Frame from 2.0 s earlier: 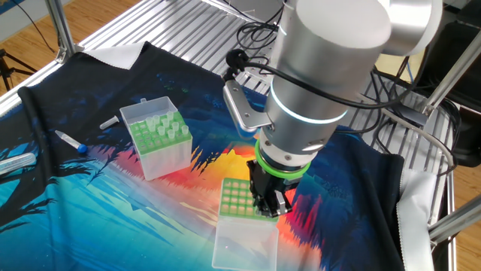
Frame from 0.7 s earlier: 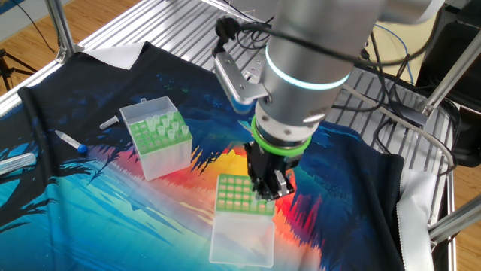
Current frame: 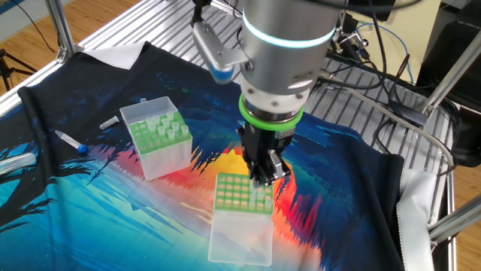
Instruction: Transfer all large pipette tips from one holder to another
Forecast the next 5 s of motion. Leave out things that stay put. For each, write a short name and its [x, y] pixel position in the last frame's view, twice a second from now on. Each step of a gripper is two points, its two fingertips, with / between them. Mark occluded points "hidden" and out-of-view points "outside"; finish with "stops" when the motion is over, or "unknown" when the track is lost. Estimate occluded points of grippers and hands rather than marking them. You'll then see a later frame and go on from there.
clear large pipette tip: [253, 198] [254, 193] [249, 185] [238, 178] [219, 173] [201, 170] [197, 170] [193, 170] stops
gripper: [258, 180]/[255, 176] [259, 173]/[257, 169] [252, 165]/[250, 161] [241, 160]/[238, 156] [218, 153]/[215, 149] [200, 152]/[196, 148] [192, 151]/[189, 147] stops

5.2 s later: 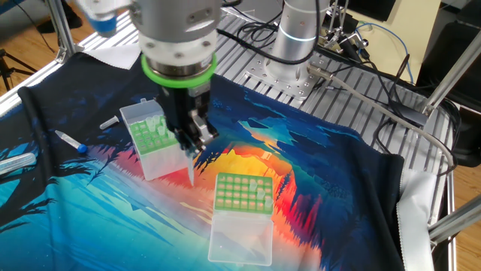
clear large pipette tip: [190, 168] [185, 153] [173, 133] [162, 122] [153, 114] [154, 111] [155, 110] [155, 110] [155, 110] [153, 111] [150, 105]
gripper: [189, 150]/[186, 146] [180, 131]/[177, 128] [168, 117]/[164, 114] [158, 104]/[154, 102] [150, 99]/[146, 97] [151, 95]/[147, 93] [151, 95]/[147, 93] [152, 95]/[148, 93] [151, 95]/[148, 93] [150, 96]/[146, 93] [144, 90]/[141, 87]

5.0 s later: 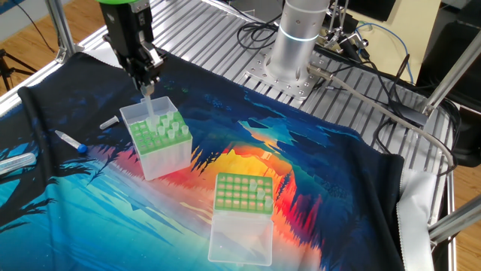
clear large pipette tip: [150, 105] [150, 105] [150, 105] [149, 108] [149, 110] [152, 112] [152, 112] [153, 117] [154, 123] [156, 126] [159, 147]
gripper: [144, 90]/[141, 88] [145, 90]/[142, 87] [144, 91]/[141, 89] [146, 94]/[142, 91] [145, 96]/[141, 94] [148, 97]/[144, 94] [148, 98]/[145, 96] [149, 103]/[146, 101] [150, 109]/[147, 107] [155, 111]/[152, 109] [157, 114]/[150, 110]

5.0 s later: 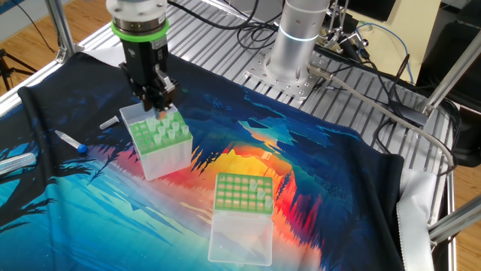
gripper: [155, 114]/[150, 111] [160, 112]/[150, 106] [182, 124]/[182, 124] [204, 144]/[204, 144] [212, 151]/[212, 151] [217, 154]/[217, 154] [219, 156]/[219, 156] [227, 159]/[227, 159] [231, 163]/[231, 163] [235, 163]/[235, 163] [240, 160]/[240, 160]

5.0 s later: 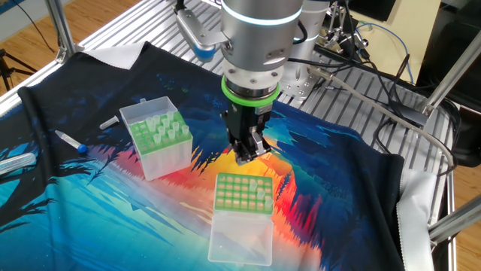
gripper: [241, 160]/[241, 160] [240, 160]/[240, 160] [240, 161]/[240, 161] [242, 163]/[242, 163] [251, 171]/[249, 166] [253, 179]/[250, 171] [252, 182]/[251, 174] [253, 189]/[253, 181] [253, 190]/[253, 182] stops

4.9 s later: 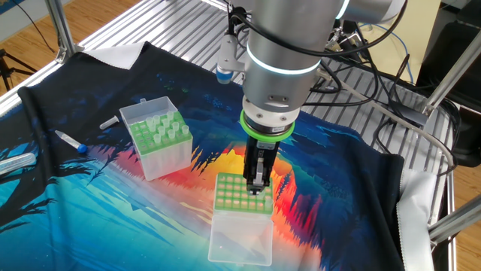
clear large pipette tip: [252, 193] [252, 193] [252, 193] [252, 195] [253, 194] [253, 188] [254, 180] [255, 170] [255, 164] [247, 161] [222, 164]
gripper: [253, 191]/[253, 182] [253, 194]/[253, 178] [252, 195]/[253, 179] [252, 192]/[252, 182] [253, 188]/[253, 184] [255, 180]/[255, 176] [256, 168]/[255, 164] [258, 157]/[257, 152] [257, 146]/[255, 142] [248, 143]/[246, 138] [221, 144]/[217, 141]

